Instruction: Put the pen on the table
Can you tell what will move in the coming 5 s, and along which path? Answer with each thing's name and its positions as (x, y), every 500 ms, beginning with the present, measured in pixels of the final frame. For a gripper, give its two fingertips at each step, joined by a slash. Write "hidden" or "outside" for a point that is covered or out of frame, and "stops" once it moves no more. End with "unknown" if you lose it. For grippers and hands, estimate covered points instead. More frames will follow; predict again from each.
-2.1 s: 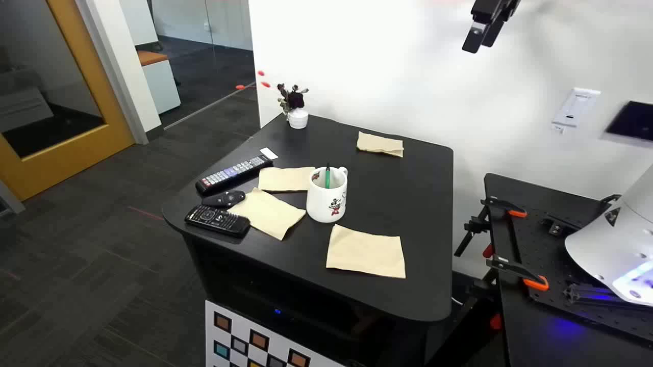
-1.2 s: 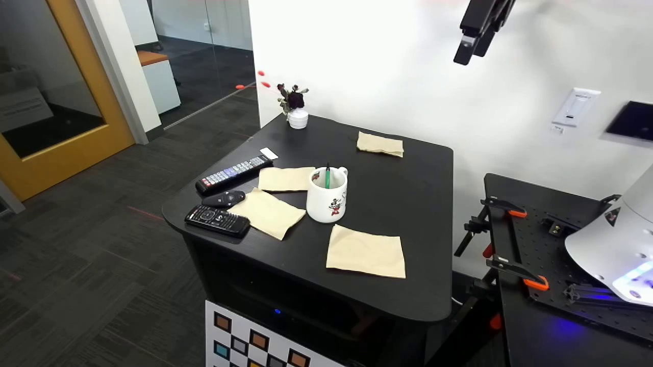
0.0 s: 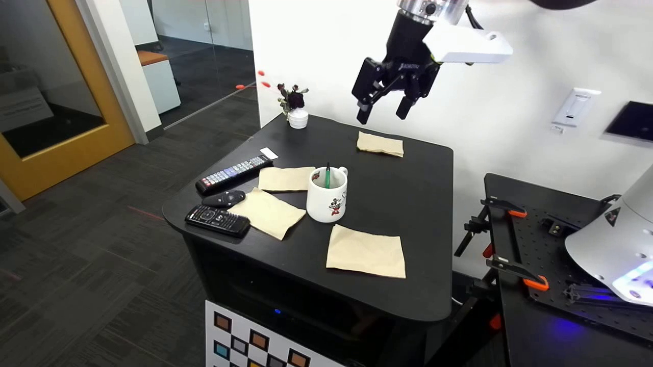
gripper: (397, 116)/(362, 120) (380, 125)/(343, 129) (374, 128)/(337, 132) (375, 135)/(338, 140) (369, 153)/(335, 157) (358, 156)/(338, 159) (348, 161)/(330, 163) (340, 166)/(322, 170) (337, 173)/(321, 176) (334, 176)/(318, 180) (333, 177)/(317, 180)

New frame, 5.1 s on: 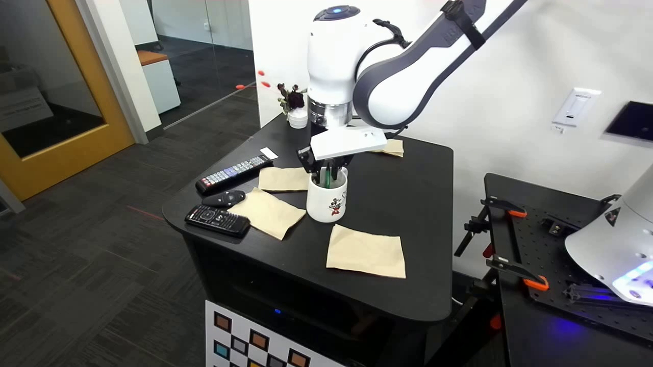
green pen: (328, 187) (325, 187) (323, 187) (322, 182) (327, 167) (342, 152) (372, 153) (399, 166) (409, 177) (407, 191) (403, 207)
gripper: (333, 177)/(317, 180) (325, 180)/(320, 181) (322, 177)/(317, 178) (320, 169)/(315, 170) (325, 151)/(320, 152) (341, 133)/(336, 134) (373, 130)/(368, 130) (405, 149)/(399, 149) (411, 158)/(406, 157) (406, 173)/(401, 173) (403, 193)/(398, 194)

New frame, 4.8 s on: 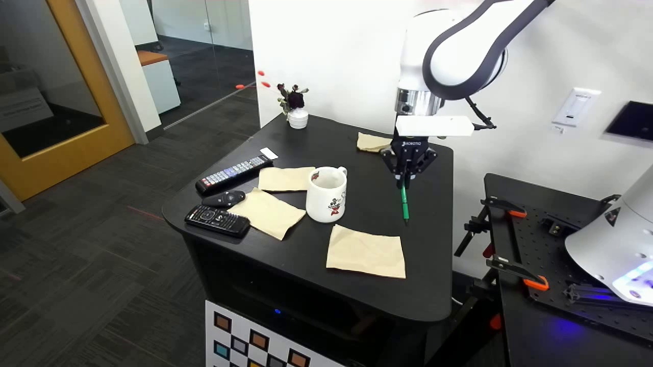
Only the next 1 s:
green pen: (404, 202) (401, 215) (402, 219)
gripper: (404, 187)/(400, 187) (404, 200)/(396, 200) (415, 199)/(388, 200)

